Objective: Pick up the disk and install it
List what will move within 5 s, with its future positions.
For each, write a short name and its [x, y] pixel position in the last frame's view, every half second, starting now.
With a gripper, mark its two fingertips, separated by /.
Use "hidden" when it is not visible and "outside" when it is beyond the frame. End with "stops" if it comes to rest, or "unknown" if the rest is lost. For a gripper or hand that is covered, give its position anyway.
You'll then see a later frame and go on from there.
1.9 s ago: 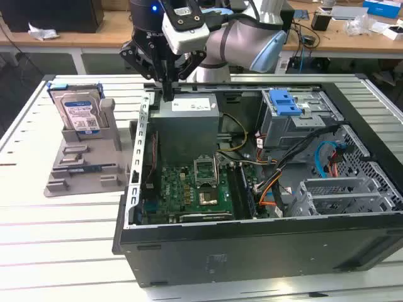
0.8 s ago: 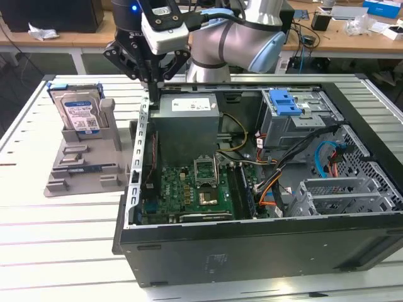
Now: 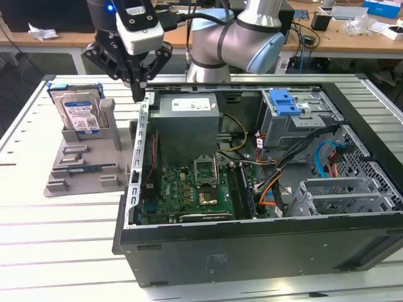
black robot gripper: [137, 102]/[142, 101] [128, 102]/[134, 101] [120, 102]/[125, 101] [112, 101]/[117, 101] [101, 99]/[106, 99] [92, 98]/[97, 98] [84, 98]/[89, 97] [79, 95]/[84, 95] [73, 93]/[78, 92] [68, 91]/[73, 90] [63, 89]/[68, 88]

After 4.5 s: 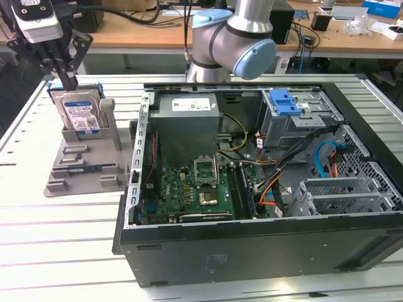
black robot gripper: [68, 91]/[73, 90] [63, 89]/[68, 88] [57, 87]/[62, 86] [52, 85]/[57, 85] [48, 85]/[53, 84] stops

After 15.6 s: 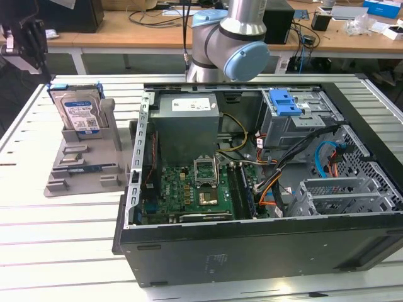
black robot gripper: [46, 84]/[50, 80] [44, 85]/[51, 78] [44, 85]/[52, 77] [45, 84]/[53, 75] [47, 82]/[53, 75] [48, 81]/[53, 74] [49, 80]/[54, 72] [49, 78]/[55, 70] [50, 77]/[56, 70] [52, 76]/[58, 68] [55, 74]/[60, 67]

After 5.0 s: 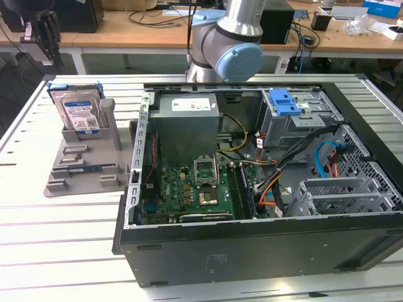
black robot gripper: [55, 74]/[60, 67] [53, 79]/[58, 71] [55, 83]/[59, 75] [57, 87]/[62, 79] [57, 88]/[62, 78] [57, 89]/[64, 78] [58, 91]/[65, 79] [60, 93]/[67, 81] [62, 97]/[68, 85] [64, 101]/[70, 89] [65, 104]/[71, 92]

